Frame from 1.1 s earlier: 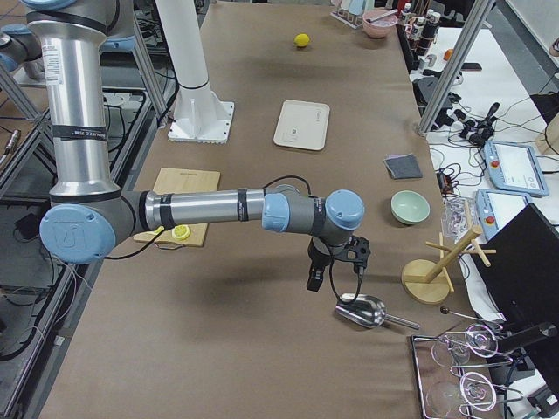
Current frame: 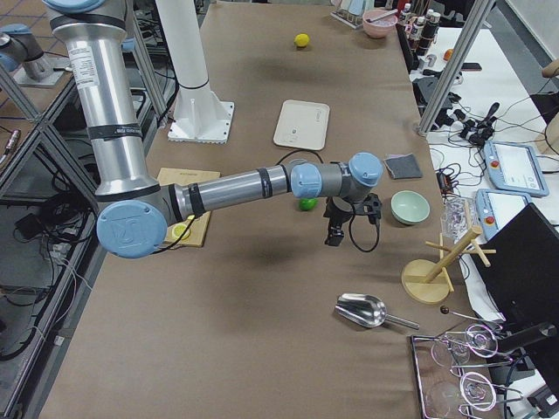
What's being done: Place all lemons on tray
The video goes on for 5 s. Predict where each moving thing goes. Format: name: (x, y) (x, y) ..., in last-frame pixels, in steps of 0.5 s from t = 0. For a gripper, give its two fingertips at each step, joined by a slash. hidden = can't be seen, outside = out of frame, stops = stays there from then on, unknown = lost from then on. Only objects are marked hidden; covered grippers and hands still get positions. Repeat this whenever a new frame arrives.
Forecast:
yellow lemon: (301, 40) (301, 40) (301, 40) (301, 40) (301, 40) (301, 40) (301, 40) (302, 40) (308, 41) (314, 41) (319, 44)
green lime: (307, 203) (307, 203) (307, 203) (307, 203) (307, 203) (308, 204) (314, 189) (318, 174) (316, 155) (313, 136) (310, 130)
left gripper: outside (320, 10)/(320, 6) (316, 16)/(316, 12) (311, 26)/(311, 22) (306, 36)/(306, 30) (305, 40)/(305, 35) (305, 41)/(305, 36) (306, 42)/(306, 38) (312, 42)/(312, 38) (318, 43)/(318, 38) (324, 45)/(324, 41)
right gripper: (331, 245)/(336, 239) (327, 219)/(332, 213) (323, 209)/(328, 203) (319, 210)/(322, 202) (316, 211)/(317, 201) (316, 210)/(316, 201) (321, 195)/(322, 187) (325, 180)/(326, 172) (322, 161)/(323, 153) (318, 142)/(319, 134) (318, 136)/(319, 127)

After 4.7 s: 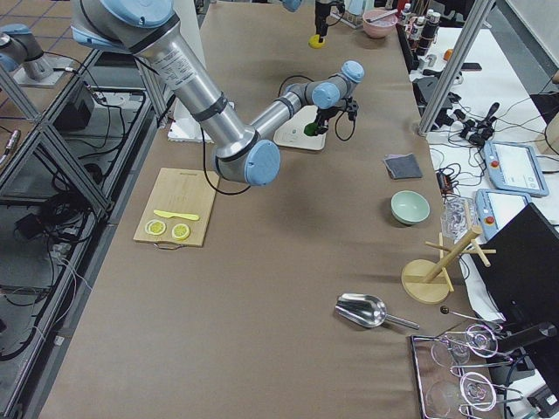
yellow lemon: (316, 41) (321, 45) (326, 49) (320, 61) (312, 76) (311, 86) (311, 96) (311, 103) stops
left gripper: (321, 43)/(321, 38) (325, 46)/(325, 42) (330, 50)/(330, 46) (325, 62)/(325, 58) (316, 77)/(316, 72) (315, 88)/(315, 83) (315, 98)/(315, 93) (316, 101)/(317, 95) (321, 92)/(322, 87) (324, 76)/(325, 70) (325, 49)/(325, 44)
right gripper: (317, 135)/(318, 127) (318, 136)/(320, 127) (319, 138)/(321, 127) (331, 151)/(334, 143) (346, 167)/(351, 162) (341, 188)/(345, 182) (334, 209)/(336, 202) (326, 234)/(328, 226) (318, 264)/(320, 255) (313, 282)/(316, 273) (313, 289)/(315, 279)

